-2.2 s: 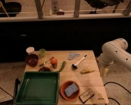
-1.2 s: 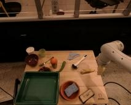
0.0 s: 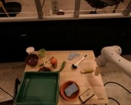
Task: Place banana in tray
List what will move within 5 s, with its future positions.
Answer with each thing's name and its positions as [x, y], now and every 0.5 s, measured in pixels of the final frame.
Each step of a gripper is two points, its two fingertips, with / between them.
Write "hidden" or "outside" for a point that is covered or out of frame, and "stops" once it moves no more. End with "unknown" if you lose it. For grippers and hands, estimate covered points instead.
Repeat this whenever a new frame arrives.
robot's right gripper: [96, 75]/[95, 62] [95, 76]/[95, 64] [93, 76]/[94, 65] [93, 77]/[93, 65] [92, 78]/[92, 66] [92, 78]/[92, 67] [91, 79]/[91, 67] [91, 79]/[91, 68] [91, 80]/[91, 68] stops

